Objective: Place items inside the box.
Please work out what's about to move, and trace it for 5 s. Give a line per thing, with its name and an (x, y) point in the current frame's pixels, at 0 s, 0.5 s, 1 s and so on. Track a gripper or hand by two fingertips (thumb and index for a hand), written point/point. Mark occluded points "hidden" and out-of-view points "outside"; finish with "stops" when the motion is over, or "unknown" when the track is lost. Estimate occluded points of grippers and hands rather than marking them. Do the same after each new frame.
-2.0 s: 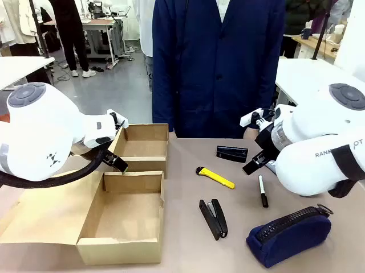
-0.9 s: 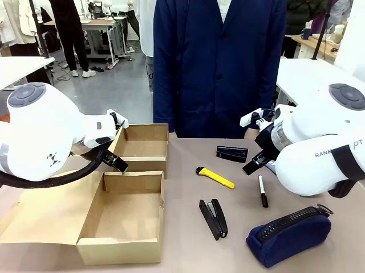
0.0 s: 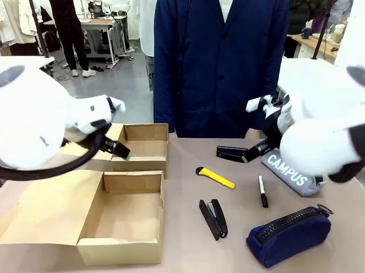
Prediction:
gray CAMPUS pencil case: (294, 169) (294, 169) (294, 169) (294, 169) (294, 169) (290, 165) (270, 143) (250, 122) (198, 121) (161, 126) (145, 140)
hand on the left: (177, 142)/(173, 150) (178, 142)/(174, 150) (179, 142)/(174, 150) (179, 142)/(175, 150) (179, 142)/(175, 150) (182, 139)/(177, 147) (195, 124)/(192, 133) (208, 109)/(206, 118) (179, 103)/(174, 110) (156, 107)/(148, 113) (143, 126)/(132, 133)
hand on the right: (246, 142)/(251, 148) (247, 142)/(251, 148) (247, 142)/(251, 148) (258, 142)/(265, 150) (275, 142)/(287, 152) (285, 139)/(300, 151) (261, 125)/(275, 138) (237, 111)/(250, 125) (226, 110)/(233, 117) (227, 116)/(231, 121) (246, 134)/(250, 140)
robot's left gripper: (128, 159)/(108, 149) (64, 106)/(48, 116) outside outside outside outside outside stops
robot's right gripper: (265, 150)/(244, 160) (335, 122)/(319, 107) outside outside outside outside outside outside outside outside outside

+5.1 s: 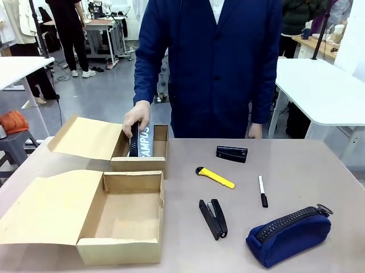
navy blue pencil case: (289, 236) (289, 236) (289, 236) (289, 236) (289, 236) (289, 236) (290, 236) (309, 232) (341, 219) (353, 195) (360, 177)
black and silver stapler: (214, 219) (214, 219) (214, 219) (214, 219) (214, 219) (214, 219) (214, 219) (214, 219) (214, 219) (214, 219) (209, 211)
hand on the left: (141, 130)/(129, 136) (143, 144)/(130, 150) outside outside outside outside outside outside (177, 152)/(174, 161) (187, 187)/(190, 197) (192, 208)/(199, 219)
hand on the right: (250, 138)/(254, 144) (239, 140)/(244, 146) (236, 139)/(241, 146) (234, 139)/(239, 145) (237, 138)/(243, 144) (239, 140)/(244, 146) (237, 138)/(242, 145) (238, 139)/(243, 145) (244, 139)/(249, 144) (246, 138)/(252, 141) (248, 137)/(253, 139)
robot's right gripper: outside (295, 189)/(320, 217) (287, 197)/(315, 225) (279, 213)/(303, 237) (286, 225)/(301, 242) (290, 230)/(297, 239) (292, 233)/(294, 236) (300, 227)/(301, 229) outside outside outside

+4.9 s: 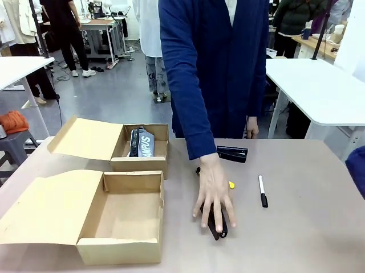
navy blue pencil case: (363, 176) (351, 178) (338, 180) (295, 185) (231, 191) (166, 197) (139, 207) (139, 208) (142, 212) stops
black and silver stapler: (214, 219) (191, 181) (168, 144) hidden hidden hidden hidden hidden hidden hidden hidden
hand on the left: (194, 216)/(204, 226) (182, 178)/(182, 189) (169, 140)/(160, 152) outside outside outside outside outside outside outside outside
hand on the right: (248, 137)/(254, 139) (246, 138)/(252, 142) (245, 140)/(250, 145) (244, 140)/(248, 147) (243, 140)/(247, 147) (242, 140)/(246, 147) outside (235, 142)/(240, 148) outside outside (236, 140)/(241, 147)
robot's right gripper: outside outside outside (242, 180)/(240, 178) (202, 193)/(200, 192) (157, 196)/(155, 195) (140, 200)/(137, 200) (139, 198)/(137, 198) (144, 212)/(142, 212) (159, 212)/(129, 210) (153, 213)/(128, 210)

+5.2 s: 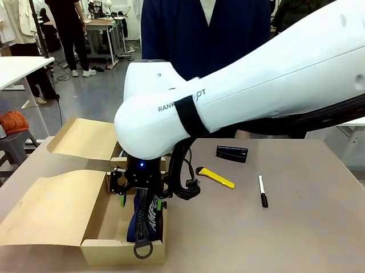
yellow utility knife: (215, 177) (215, 177) (215, 177) (192, 159) (163, 135) (146, 145) (149, 149) stops
hand on the left: outside outside (201, 176)/(210, 180) (186, 156)/(187, 161) (167, 131)/(159, 137) (152, 137)/(148, 144) (157, 131)/(150, 140) outside outside outside outside
hand on the right: (236, 140)/(241, 147) (244, 140)/(249, 147) (247, 140)/(252, 146) outside outside (245, 141)/(250, 147) (243, 140)/(247, 146) (238, 140)/(243, 146) (233, 139)/(238, 146) (235, 140)/(240, 146) (237, 143)/(243, 150)
robot's right gripper: (157, 209)/(125, 205) (172, 202)/(133, 204) (171, 199)/(131, 197) (193, 203)/(155, 198) (229, 172)/(204, 152) (338, 113)/(364, 70) (352, 189)/(363, 161) (352, 202)/(360, 178) (351, 200)/(360, 175) (352, 199)/(361, 174) (340, 186)/(342, 166)

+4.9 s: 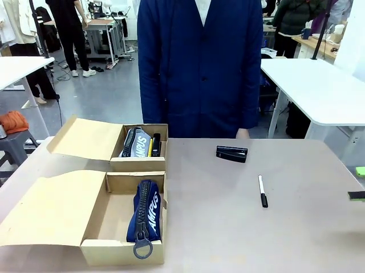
white marker with black cap: (263, 191) (263, 191) (263, 191) (264, 188) (268, 175) (230, 126) (183, 119) (144, 136) (147, 146) (148, 149) (148, 150)
hand on the left: outside outside outside (172, 137)/(167, 146) (173, 138)/(168, 146) (200, 121)/(197, 125) (178, 118)/(182, 122) (143, 136)/(134, 138) (148, 147)/(142, 151) outside outside
hand on the right: (237, 140)/(242, 147) (240, 154)/(248, 163) (244, 167)/(253, 180) (249, 178)/(260, 191) (263, 177)/(268, 183) (225, 123)/(231, 129) (216, 113)/(214, 119) (244, 137)/(248, 143) outside outside outside
robot's right gripper: (347, 194)/(353, 171) (306, 148)/(292, 144) (306, 153)/(296, 158) outside outside (349, 156)/(360, 169) (280, 139)/(284, 153) (257, 142)/(257, 155) (246, 142)/(250, 157) (234, 150)/(236, 164) (235, 156)/(235, 164)

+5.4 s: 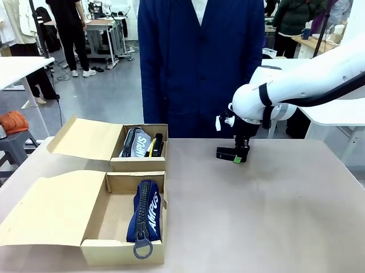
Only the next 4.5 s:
glossy black stapler: (232, 154) (236, 155) (269, 171) (274, 177) (270, 179) (254, 193) (237, 184) (279, 194) (288, 196) (288, 196)
cardboard box with hinged lid: (111, 146) (111, 146) (111, 146) (111, 146) (111, 146) (112, 143) (130, 141) (139, 142) (139, 148) (139, 150)
hand on the left: outside outside outside outside (117, 115)/(116, 124) (110, 107)/(110, 119) (126, 105)/(123, 110) (155, 101)/(144, 106) (149, 114)/(152, 122) (151, 120)/(153, 129)
hand on the right: outside (235, 138)/(240, 144) (237, 139)/(242, 145) (212, 126)/(216, 131) (133, 131)/(128, 145) (97, 137)/(89, 157) (125, 127)/(112, 145) (161, 134)/(159, 142) (161, 143)/(163, 156) (164, 152)/(169, 166)
robot's right gripper: (235, 159)/(235, 160) (240, 156)/(239, 162) (274, 175)/(270, 179) (281, 182)/(276, 186) (270, 181)/(263, 184) (263, 201)/(247, 202) (215, 193)/(199, 192) (283, 202)/(267, 200) (292, 206)/(275, 204) (292, 206)/(276, 203)

